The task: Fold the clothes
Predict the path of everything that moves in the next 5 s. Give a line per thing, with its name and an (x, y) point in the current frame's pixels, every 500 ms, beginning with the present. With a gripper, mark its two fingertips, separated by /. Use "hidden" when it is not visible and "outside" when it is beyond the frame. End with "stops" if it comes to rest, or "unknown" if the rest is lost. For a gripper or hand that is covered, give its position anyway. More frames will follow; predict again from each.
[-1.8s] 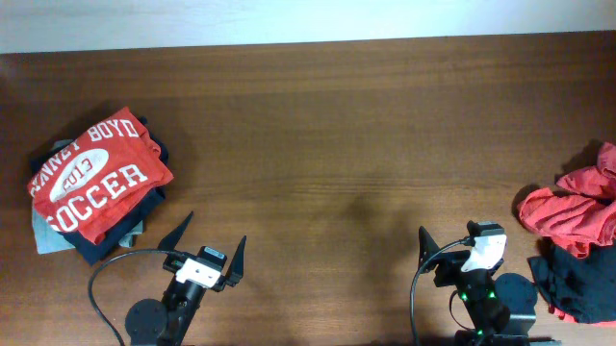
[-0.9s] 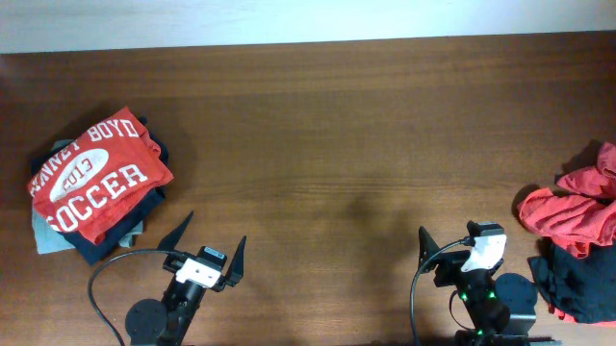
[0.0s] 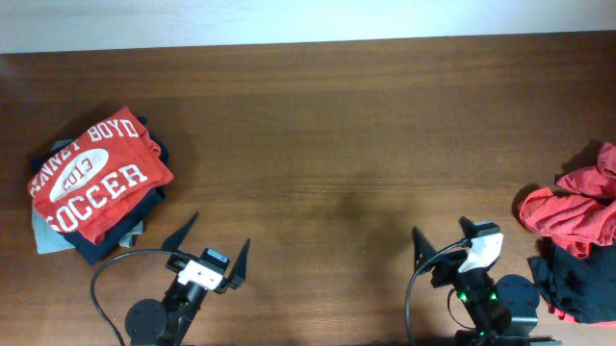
red printed T-shirt: (579, 208) (579, 208) (579, 208) (579, 208) (579, 208) (579, 208) (580, 206) (587, 184) (589, 143) (580, 118) (491, 119)
dark navy garment: (579, 282) (579, 282) (579, 282) (579, 282) (579, 282) (579, 282) (579, 281) (579, 274) (570, 237) (546, 220) (534, 223)
robot's left gripper: (198, 219)/(247, 244) (209, 221)/(257, 253) (181, 165)/(236, 186) (193, 149)/(240, 163) (196, 146)/(242, 161) (196, 145)/(242, 161) (196, 145)/(243, 160) (196, 145)/(243, 160) (196, 144)/(243, 160) (196, 141)/(242, 157) (190, 138)/(238, 153)
robot's right gripper: (414, 230)/(458, 219) (406, 231)/(445, 210) (442, 166)/(488, 173) (457, 149)/(502, 168) (593, 187)/outside (599, 196)/outside (593, 215)/(601, 232) outside outside outside outside

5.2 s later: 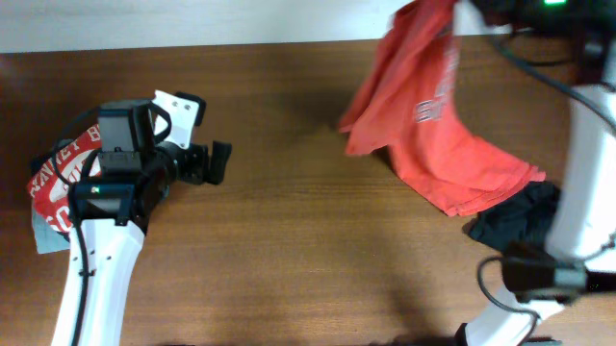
red printed T-shirt: (435, 125) (401, 147) (392, 152) (390, 153) (390, 153) (390, 153) (390, 153) (390, 153) (384, 154) (356, 154) (321, 149)
dark navy garment: (534, 223) (534, 223) (534, 223) (534, 224) (539, 226) (550, 225) (561, 225) (568, 226) stops
robot's left gripper: (178, 133)/(228, 147) (147, 106)/(206, 118) (147, 112)/(205, 124) (147, 112)/(205, 124) (147, 112)/(205, 124) (147, 112)/(205, 124) (181, 121)/(229, 134) (235, 141)/(266, 154) (271, 170)/(282, 176) (229, 125)/(229, 125) (193, 104)/(194, 104)
robot's right gripper: outside (277, 90)/(298, 89) (443, 79)/(473, 94) (525, 195)/(525, 195) (531, 244)/(531, 244) (607, 185)/(607, 185) (516, 116)/(528, 128) (394, 103)/(412, 101) (390, 104)/(410, 97) (391, 106)/(412, 99) (394, 111)/(416, 105)

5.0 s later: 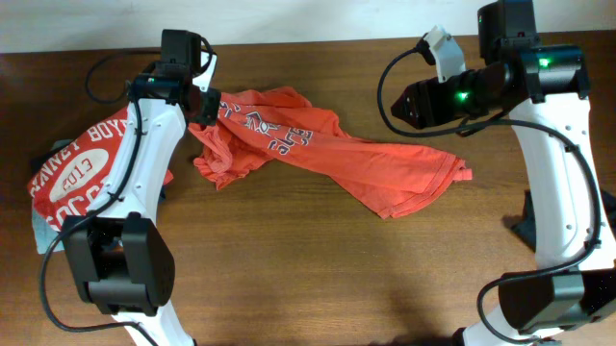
red printed T-shirt: (321, 149) (318, 148) (318, 148) (316, 148) (314, 149) (318, 152) (325, 156) (330, 157) (333, 157) (329, 158) (322, 161)
robot's left gripper: (193, 104)/(194, 104) (192, 100)/(193, 101) (192, 102)/(193, 102) (189, 102)/(195, 103) (187, 101)/(198, 103) (185, 102)/(199, 105) (202, 129)/(224, 133) (229, 148)/(250, 155) (221, 173)/(235, 174) (219, 174)/(219, 174) (167, 105)/(167, 105)
robot's right gripper: (394, 111)/(416, 105) (413, 144)/(448, 150) (421, 186)/(452, 200) (385, 207)/(410, 221) (385, 206)/(387, 207) (403, 177)/(404, 177) (426, 156)/(427, 156) (412, 145)/(413, 146) (416, 144)/(416, 144) (416, 144)/(416, 144) (449, 155)/(450, 155)

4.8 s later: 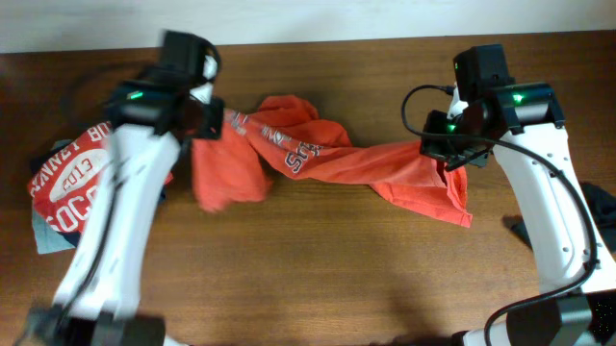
red printed T-shirt: (322, 161) (321, 161) (321, 161) (329, 166) (335, 165) (334, 163) (333, 163) (333, 163) (333, 163) (335, 164) (342, 163)
robot's left gripper: (195, 114)/(195, 114) (164, 115)/(165, 115) (164, 113)/(164, 113) (189, 113)/(199, 115) (198, 143)/(224, 147) (244, 173)/(261, 182) (242, 179)/(258, 190) (247, 180)/(263, 191) (245, 184)/(245, 184) (238, 140)/(238, 140) (217, 130)/(217, 130)
robot's right gripper: (434, 151)/(434, 151) (487, 153)/(488, 154) (498, 154)/(500, 155) (489, 143)/(493, 145) (468, 129)/(500, 142) (466, 134)/(501, 147) (466, 135)/(501, 148) (466, 135)/(501, 149) (466, 136)/(501, 150) (467, 141)/(505, 156) (449, 168)/(483, 182)

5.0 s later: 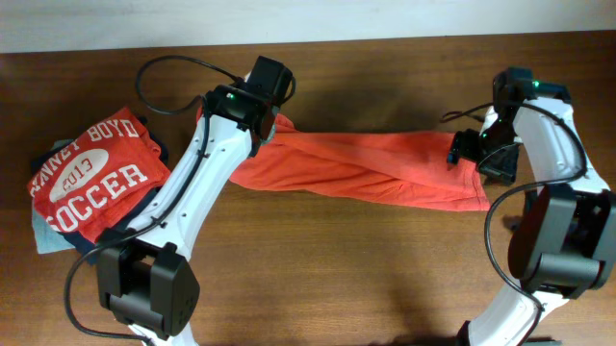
red printed T-shirt: (342, 163) (342, 161) (342, 161) (342, 160) (342, 160) (342, 160) (342, 160) (342, 154) (345, 146) stops
robot's right gripper: (449, 168)/(483, 182) (430, 175)/(455, 188) (428, 186)/(454, 199) (439, 185)/(440, 186) (430, 164)/(450, 175) (406, 173)/(430, 188) (418, 159)/(428, 166) (438, 143)/(438, 143) (448, 124)/(452, 126) (439, 137)/(458, 146) (438, 131)/(441, 133)

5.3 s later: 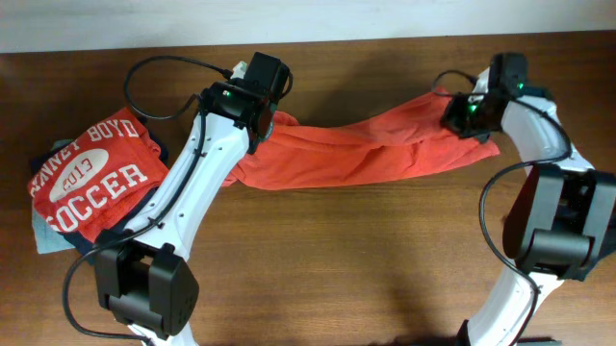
red printed T-shirt: (346, 145) (354, 136) (351, 141) (347, 147) (344, 153) (342, 153) (342, 153) (342, 152) (339, 147) (333, 135) (324, 116)
robot's left gripper: (208, 124)/(208, 124) (204, 112)/(204, 112) (201, 100)/(201, 100) (213, 112)/(213, 112) (218, 120)/(218, 120) (219, 118)/(219, 118) (219, 117)/(219, 117) (219, 117)/(219, 117) (212, 115)/(212, 115) (196, 69)/(196, 69) (157, 27)/(157, 27)
robot's right gripper: (443, 123)/(443, 124) (498, 79)/(498, 79) (504, 79)/(504, 79) (474, 130)/(474, 130) (452, 118)/(472, 126) (461, 152)/(477, 157) (449, 163)/(460, 167) (455, 164)/(455, 164) (476, 133)/(477, 133) (492, 124)/(493, 124) (540, 86)/(540, 86)

